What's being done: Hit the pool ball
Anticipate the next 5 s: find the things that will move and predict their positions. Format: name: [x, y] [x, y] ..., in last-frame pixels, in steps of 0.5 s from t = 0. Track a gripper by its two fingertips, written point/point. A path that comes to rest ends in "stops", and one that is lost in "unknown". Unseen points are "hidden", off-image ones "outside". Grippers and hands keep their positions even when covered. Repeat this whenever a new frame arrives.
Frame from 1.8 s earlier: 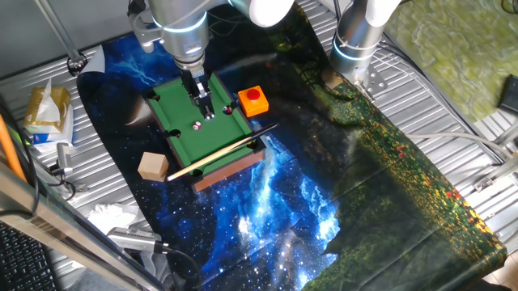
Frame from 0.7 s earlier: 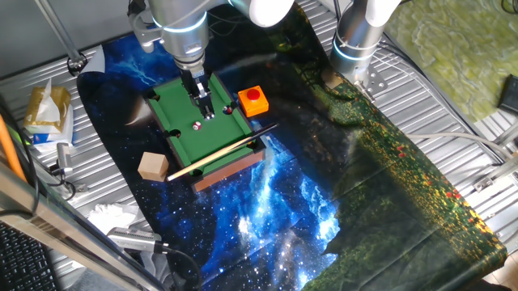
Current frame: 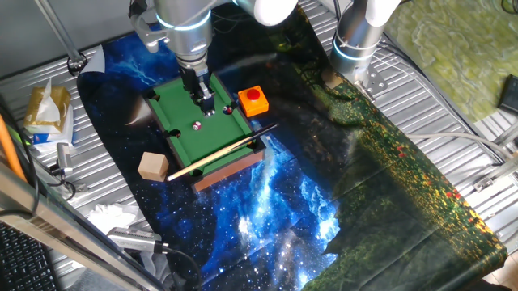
gripper: [207, 116]/[194, 98] [204, 111]/[197, 106] [201, 109]/[201, 109] [201, 110]/[201, 110] [202, 109]/[202, 109] [205, 112]/[201, 108] [211, 123]/[197, 110] [210, 126]/[198, 113] stops

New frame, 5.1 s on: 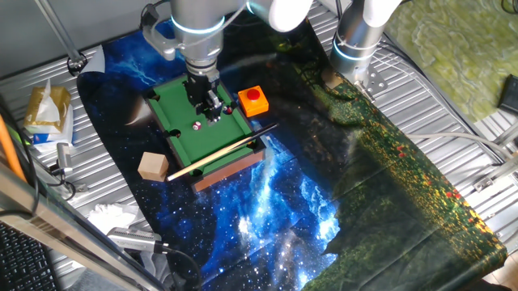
gripper: [210, 125]/[199, 115] [210, 123]/[199, 116] [211, 123]/[198, 117] [212, 123]/[198, 116] [223, 133]/[206, 123] [236, 149]/[221, 138] [239, 163]/[225, 149] [236, 157]/[226, 146] [235, 153]/[226, 144] stops

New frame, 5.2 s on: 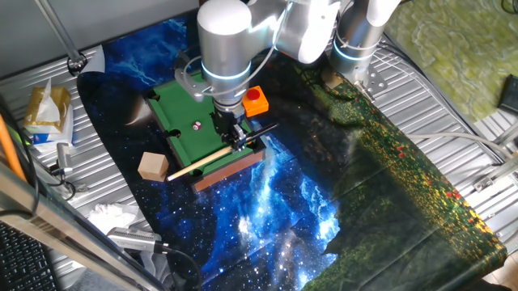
wooden pool cue with black handle: [223, 151] [223, 151] [222, 151] [221, 140] [221, 129] [221, 118] [224, 105] [227, 102] stops
gripper: [235, 152]/[226, 143] [235, 153]/[226, 144] [232, 149]/[228, 146] [230, 142]/[226, 139] [228, 128]/[224, 125] [228, 112]/[224, 110] [232, 98]/[228, 96] stops

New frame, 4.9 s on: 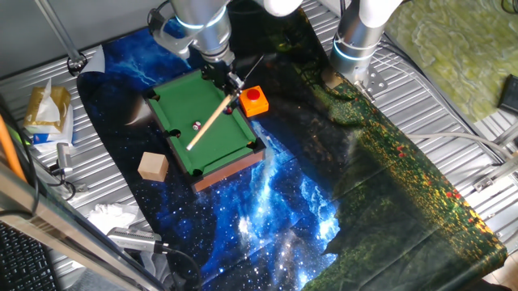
wooden pool cue with black handle: [227, 101] [225, 101] [226, 100] [228, 98] [231, 93] [231, 81] [226, 70] [220, 64] [215, 60] [211, 64] [210, 70]
gripper: [232, 98]/[229, 96] [233, 98]/[229, 95] [232, 98]/[229, 95] [235, 94]/[231, 92] [236, 87]/[232, 85] [235, 74]/[230, 74] [228, 64]/[224, 64] [222, 60]/[217, 59] [218, 56]/[213, 56] [214, 60]/[210, 59] [214, 67]/[210, 67]

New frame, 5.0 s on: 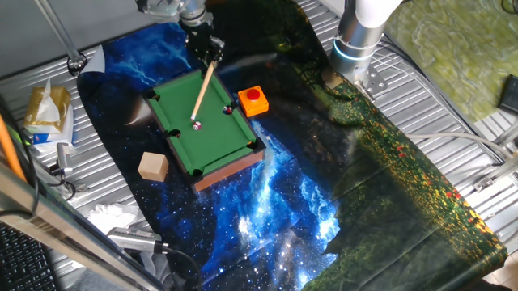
wooden pool cue with black handle: [210, 70] [213, 70] [216, 77] [216, 73] [215, 71] [213, 71] [213, 72] [216, 82] [219, 91] [218, 100] [216, 109]
red and white pool ball: [197, 125] [197, 125] [197, 131] [196, 139] [195, 143] stops
gripper: [214, 67]/[210, 67] [217, 67]/[213, 66] [220, 71]/[216, 70] [219, 71]/[215, 70] [220, 66]/[216, 65] [222, 64]/[218, 62] [222, 66]/[219, 64] [223, 77]/[220, 75] [226, 90]/[224, 88] [224, 101]/[221, 98] [221, 113]/[218, 110]

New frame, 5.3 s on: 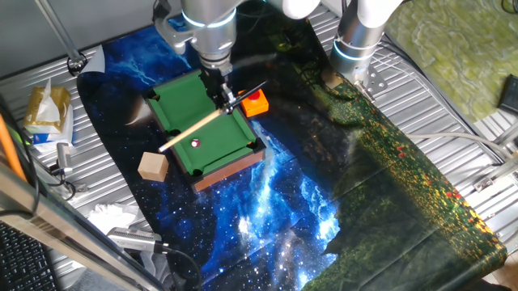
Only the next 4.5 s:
wooden pool cue with black handle: [215, 115] [213, 116] [214, 116] [215, 118] [215, 118] [222, 129] [224, 135] [225, 140] stops
gripper: [223, 113]/[220, 110] [223, 113]/[220, 110] [222, 114]/[218, 111] [222, 113]/[218, 111] [223, 113]/[219, 111] [231, 126]/[227, 123] [233, 134]/[230, 131] [233, 137]/[229, 135] stops

